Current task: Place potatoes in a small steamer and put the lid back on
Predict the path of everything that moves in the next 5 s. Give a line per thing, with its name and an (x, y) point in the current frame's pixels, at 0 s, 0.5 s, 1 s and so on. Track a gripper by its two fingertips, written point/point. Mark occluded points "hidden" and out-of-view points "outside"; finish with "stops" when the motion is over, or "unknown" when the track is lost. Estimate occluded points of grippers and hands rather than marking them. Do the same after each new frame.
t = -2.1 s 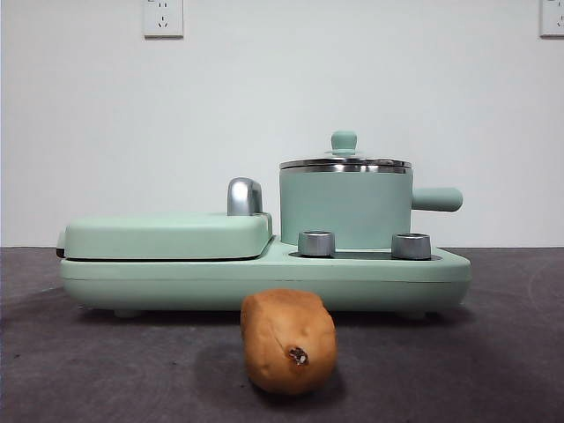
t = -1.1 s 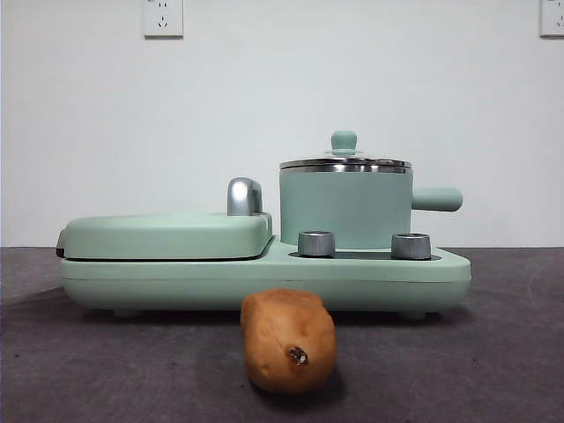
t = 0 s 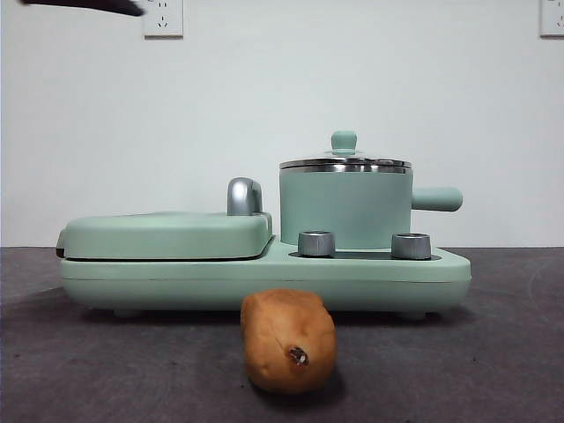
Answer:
glass lid with green knob: (345, 159) (345, 159) (345, 159) (345, 159) (345, 159) (346, 158) (348, 158) (333, 97) (245, 75) (212, 67) (208, 61)
left gripper: (144, 13)/(175, 0) (249, 36)/(296, 5) (310, 87)/(364, 57) (322, 130)/(377, 112) (324, 148)/(375, 135) (330, 149)/(369, 140) (336, 146)/(361, 144) (321, 80)/(347, 77) (234, 55)/(259, 55) (201, 45)/(225, 45) (198, 39)/(222, 38)
right gripper: outside outside outside outside outside outside outside outside (340, 78)/(425, 124) (247, 253)/(352, 274) (229, 340)/(338, 336)

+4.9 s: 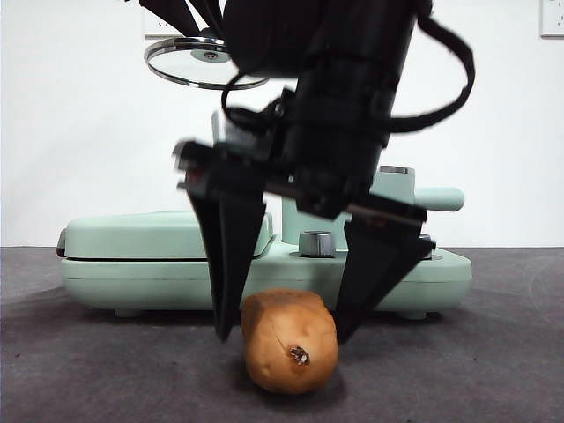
glass lid with green knob: (209, 62) (207, 61) (193, 63) (195, 63) (195, 63) (197, 62) (210, 60) (234, 55) (264, 59) (309, 83) (338, 113)
brown potato: (288, 341) (291, 325) (308, 138) (348, 123) (352, 184) hidden hidden hidden hidden hidden hidden
left gripper: (198, 39)/(222, 39) (196, 38)/(219, 37) (184, 41)/(209, 42) (186, 41)/(211, 41) (186, 41)/(211, 41) (188, 40)/(213, 41) (200, 37)/(226, 38) (223, 30)/(249, 31) (254, 34)/(281, 35) (296, 63)/(324, 60) (325, 96)/(352, 92)
right gripper: (223, 340)/(340, 342) (253, 335)/(328, 312) (280, 144)/(339, 136) (329, 125)/(373, 122) (337, 186)/(364, 184) (326, 174)/(371, 179) (336, 116)/(394, 130) (413, 20)/(481, 40) (482, 0)/(545, 21) outside outside

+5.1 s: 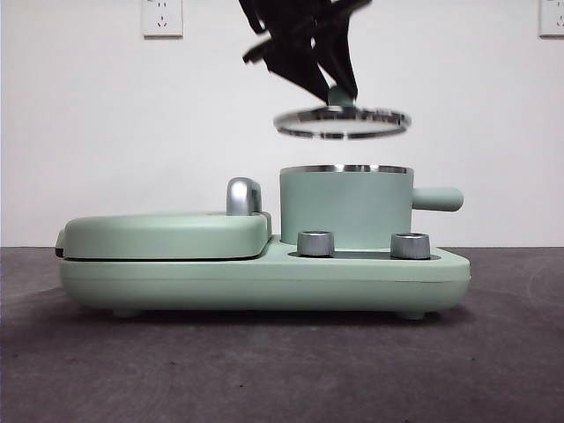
glass lid with green knob: (342, 119) (351, 145) (340, 155) (347, 153) (343, 155) (345, 155) stops
left gripper: (329, 103)/(355, 99) (339, 132)/(364, 127) (327, 145)/(352, 141) (334, 144)/(359, 140) (331, 145)/(356, 141) (334, 145)/(357, 141) (335, 147)/(362, 142) (318, 124)/(364, 107) (224, 31)/(274, 8) (138, 1)/(172, 0) outside

